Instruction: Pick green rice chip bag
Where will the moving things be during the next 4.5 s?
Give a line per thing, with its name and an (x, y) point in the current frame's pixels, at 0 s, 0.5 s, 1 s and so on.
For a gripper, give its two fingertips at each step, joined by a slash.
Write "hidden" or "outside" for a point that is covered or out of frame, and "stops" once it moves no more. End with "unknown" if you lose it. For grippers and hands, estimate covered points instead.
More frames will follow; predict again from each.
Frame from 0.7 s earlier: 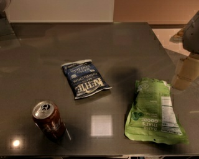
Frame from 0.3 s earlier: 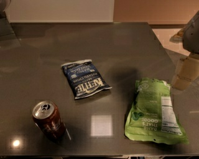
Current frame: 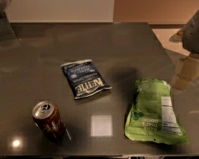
green rice chip bag: (155, 112) (155, 112) (155, 112) (155, 112) (155, 114) (156, 116) (157, 117) (152, 104) (147, 91) (143, 83)
robot gripper: (171, 40)/(177, 88) (164, 50)/(177, 95) (158, 62)/(175, 103) (154, 69)/(171, 111) (151, 76)/(165, 111) (150, 81)/(160, 108) (151, 83)/(158, 103) (149, 71)/(155, 90) (147, 58)/(152, 76) (146, 50)/(150, 66)

